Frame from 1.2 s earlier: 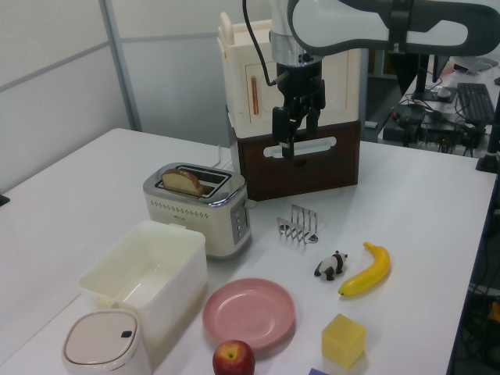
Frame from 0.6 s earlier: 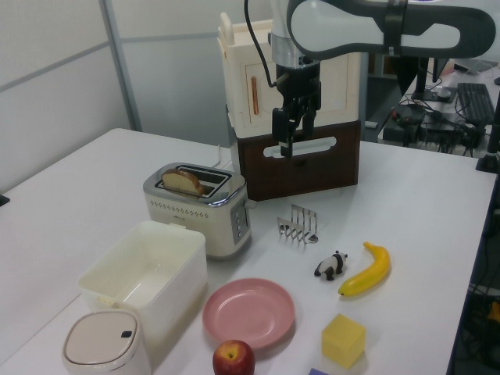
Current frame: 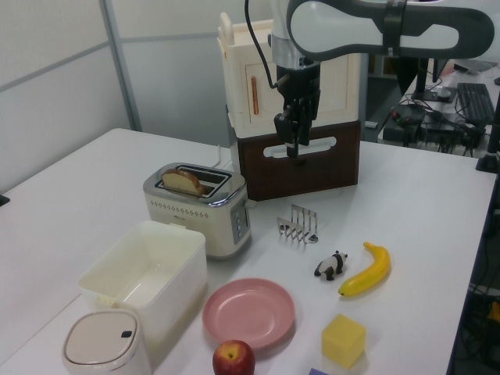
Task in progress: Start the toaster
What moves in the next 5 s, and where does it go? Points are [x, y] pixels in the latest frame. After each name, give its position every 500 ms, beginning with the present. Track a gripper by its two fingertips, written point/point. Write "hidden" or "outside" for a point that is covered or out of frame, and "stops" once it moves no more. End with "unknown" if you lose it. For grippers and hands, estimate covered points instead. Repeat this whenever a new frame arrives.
toaster lever: [251, 204] [251, 204] [251, 204] [251, 204] [251, 204] [251, 204] [251, 205] [251, 210] [252, 218] stops
bread slice: [183, 185] [183, 185] [183, 185] [183, 185] [183, 185] [183, 185] [183, 186] [184, 190] [185, 195] stops
gripper: [303, 143]/[292, 155] [289, 155]/[288, 156] [272, 169]/[271, 169] [266, 187]/[266, 187] [259, 193]/[259, 193] [254, 199]/[254, 199] [254, 203]/[254, 203] [251, 205]/[251, 205] [252, 214]/[252, 214] [253, 220]/[252, 220] [252, 219]/[252, 220]

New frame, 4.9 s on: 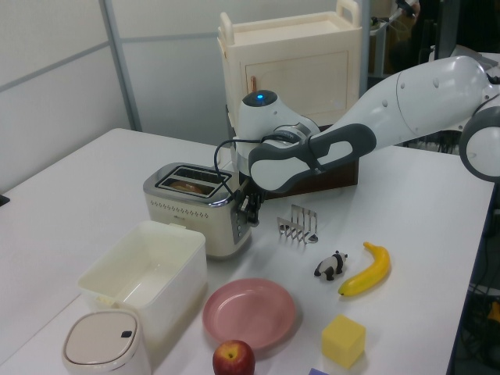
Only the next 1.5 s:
toaster lever: [252, 223] [252, 214] [251, 204] [251, 204]
bread slice: [187, 198] [185, 193] [183, 185] [183, 185]
gripper: [253, 220]/[252, 220] [258, 202]/[258, 202] [298, 151]/[294, 156] [316, 126]/[295, 144]

